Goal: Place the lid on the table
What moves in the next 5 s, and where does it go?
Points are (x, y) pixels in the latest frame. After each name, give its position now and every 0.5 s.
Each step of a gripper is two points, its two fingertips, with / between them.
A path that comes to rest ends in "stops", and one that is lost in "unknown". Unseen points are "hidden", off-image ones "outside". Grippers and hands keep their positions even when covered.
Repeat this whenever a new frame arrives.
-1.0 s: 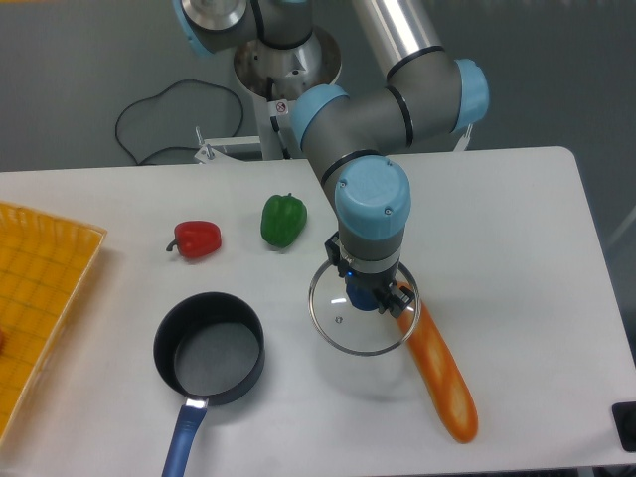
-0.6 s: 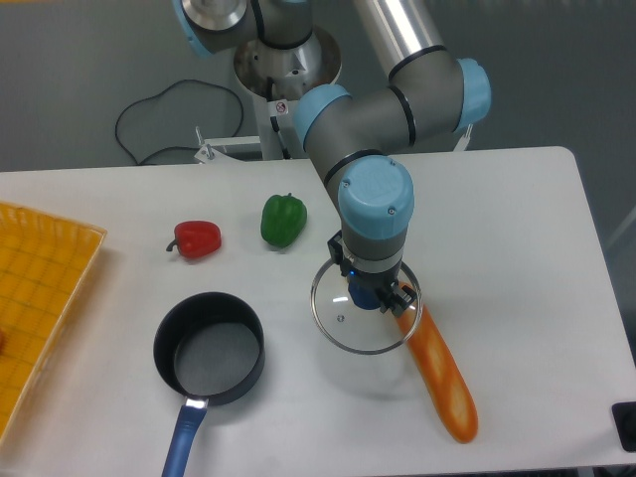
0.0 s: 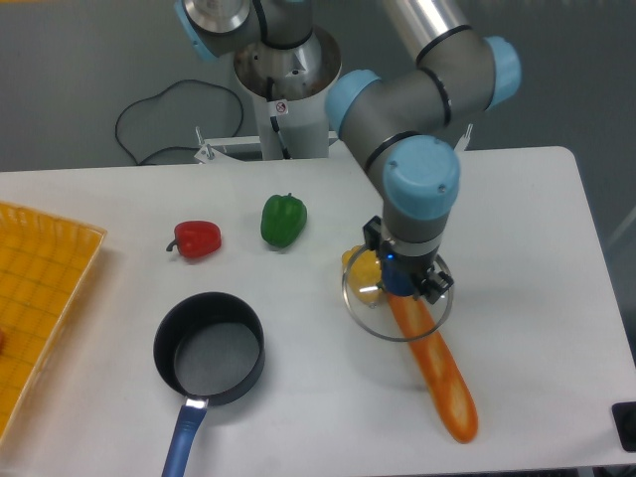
glass lid with blue knob: (397, 293) (430, 281) (461, 269) (495, 266) (517, 261) (525, 259) (525, 262) (527, 267) (526, 274) (525, 278) (523, 280)
dark saucepan with blue handle: (206, 362) (206, 362) (206, 362) (209, 362) (241, 349) (265, 332) stops
gripper: (414, 289)/(392, 270) (448, 279)/(427, 260) (479, 269)/(458, 249) (511, 268)/(491, 248) (541, 256)/(522, 238) (543, 260)/(524, 241) (541, 263)/(522, 245) (543, 268)/(524, 250) (543, 274)/(523, 256) (540, 279)/(521, 261) (539, 280)/(520, 262)

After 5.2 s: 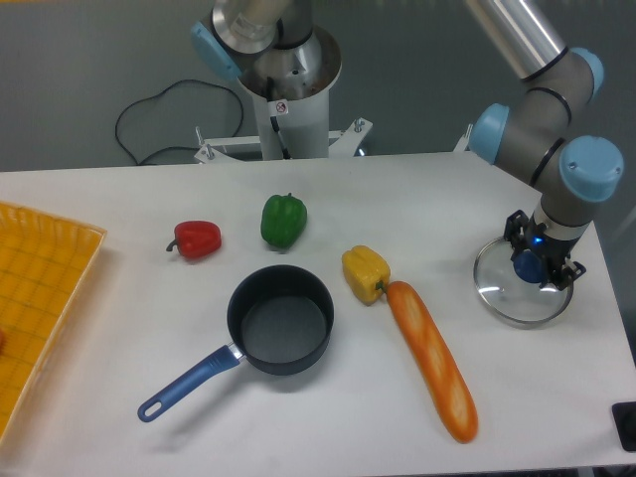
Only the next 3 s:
gripper: (539, 280)/(520, 262) (538, 282)/(519, 263) (538, 282)/(518, 263) (537, 283)/(516, 263) (538, 284)/(515, 262) (546, 284)/(515, 255) (551, 279)/(513, 244)

